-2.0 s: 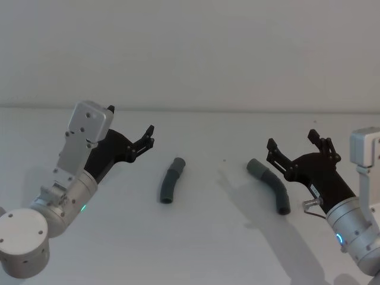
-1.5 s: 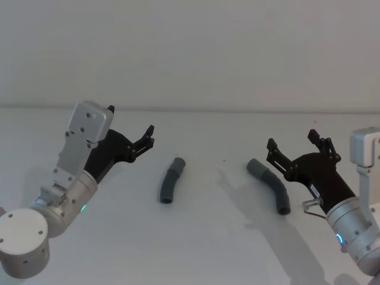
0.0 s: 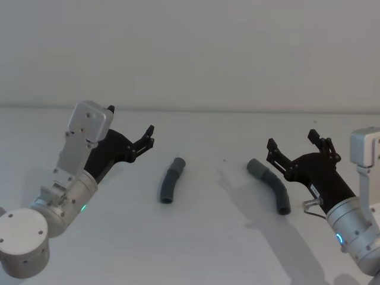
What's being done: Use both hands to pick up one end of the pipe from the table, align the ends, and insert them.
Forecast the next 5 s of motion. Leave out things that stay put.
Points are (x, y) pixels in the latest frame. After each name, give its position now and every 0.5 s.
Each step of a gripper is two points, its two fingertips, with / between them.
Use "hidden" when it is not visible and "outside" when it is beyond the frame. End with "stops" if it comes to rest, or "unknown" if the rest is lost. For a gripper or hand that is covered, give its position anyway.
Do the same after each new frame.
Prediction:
left gripper: (112, 107)/(152, 126) (113, 109)/(153, 128) (116, 113)/(156, 132) (129, 124)/(165, 142) (142, 134)/(176, 151) (151, 143)/(184, 159) (155, 152)/(187, 167) (161, 158)/(192, 173) (165, 162)/(196, 178) (167, 165)/(198, 181) (168, 166)/(198, 182)

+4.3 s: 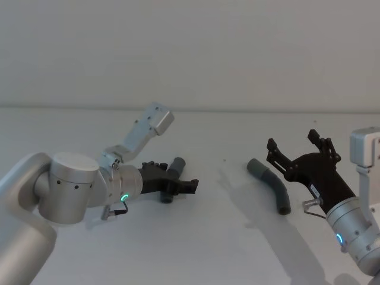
left gripper: (167, 164)/(198, 180) (168, 166)/(198, 182) (167, 166)/(198, 182) (168, 165)/(198, 182) (170, 166)/(195, 179) (172, 166)/(194, 179) (174, 167)/(193, 178) (176, 169)/(192, 178) stops

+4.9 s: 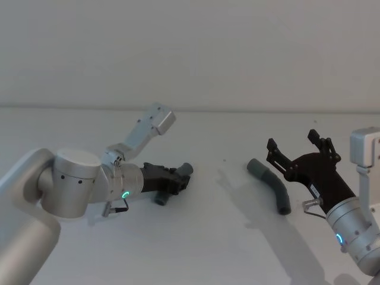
right gripper: (271, 140)/(312, 131) (271, 140)/(312, 131) (269, 140)/(311, 131) (267, 150)/(307, 140) (265, 163)/(303, 152) (264, 173)/(300, 161) (264, 180)/(299, 168) (264, 185)/(298, 173) (262, 185)/(297, 177) (260, 185)/(294, 179) (263, 185)/(290, 180)

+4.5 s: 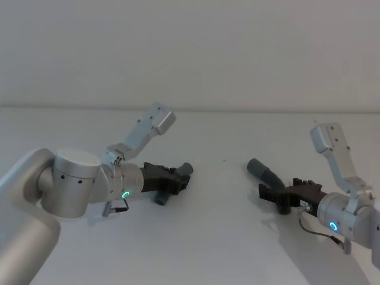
gray hose with white connector: (175, 181) (175, 181) (175, 181) (175, 181) (175, 180) (177, 167) (180, 167) (182, 166) (181, 171) (180, 175) (184, 181)
gray hose with open socket: (272, 183) (272, 183) (272, 183) (274, 182) (274, 181) (273, 165) (272, 166) (270, 167) (273, 181) (275, 194) (274, 200)
left gripper: (178, 170)/(189, 176) (178, 170)/(189, 176) (178, 170)/(189, 176) (178, 170)/(189, 176) (178, 169)/(190, 176) (180, 156)/(192, 164) (185, 156)/(195, 167) (189, 156)/(198, 169) (189, 160)/(195, 175) (189, 165)/(193, 181) (195, 170)/(198, 187)
right gripper: (260, 185)/(294, 179) (263, 185)/(290, 180) (267, 186)/(285, 181) (271, 185)/(281, 182) (271, 183)/(281, 180) (271, 168)/(281, 164) (270, 171)/(280, 164) (270, 173)/(278, 163) (275, 187)/(281, 175) (279, 200)/(284, 188) (279, 206)/(282, 193)

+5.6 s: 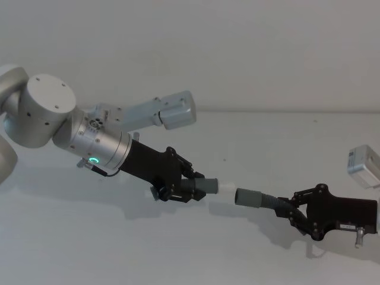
left gripper: (204, 176)/(205, 194) (205, 178)/(206, 196) (206, 180)/(207, 198) (206, 181)/(207, 199) (205, 181)/(206, 199) (206, 182)/(207, 200) (207, 182)/(208, 200) (208, 182)/(208, 200) (207, 183)/(208, 200) (206, 183)/(206, 201) (204, 183)/(205, 201)

